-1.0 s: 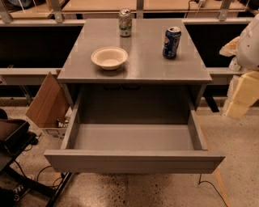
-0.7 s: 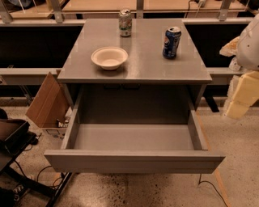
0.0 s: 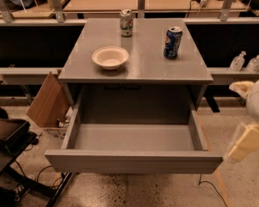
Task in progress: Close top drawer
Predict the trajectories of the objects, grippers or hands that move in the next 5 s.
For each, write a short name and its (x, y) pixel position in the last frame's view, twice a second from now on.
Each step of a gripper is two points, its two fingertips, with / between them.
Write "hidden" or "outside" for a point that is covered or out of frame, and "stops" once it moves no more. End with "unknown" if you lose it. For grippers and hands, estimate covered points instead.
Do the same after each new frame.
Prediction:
grey top drawer: (134, 130) (134, 130) (134, 130) (134, 130) (134, 130) (134, 121) (134, 118) (134, 116) (134, 109) (133, 101) (133, 95)
robot gripper with yellow fingers: (230, 87)/(227, 161) (215, 125)/(216, 175) (201, 164)/(204, 189) (188, 192)/(193, 200) (178, 198)/(183, 204) (177, 176)/(179, 180) (176, 168)/(178, 173) (174, 162)/(176, 166) (170, 150)/(172, 154) (166, 138)/(168, 141) (163, 126)/(166, 129)

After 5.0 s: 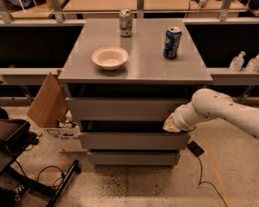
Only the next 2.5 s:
robot gripper with yellow fingers: (163, 126)/(166, 129) (163, 120)/(166, 124) (167, 118)/(169, 121) (167, 120)/(169, 124) (169, 129)/(171, 133) (187, 131)/(190, 137)

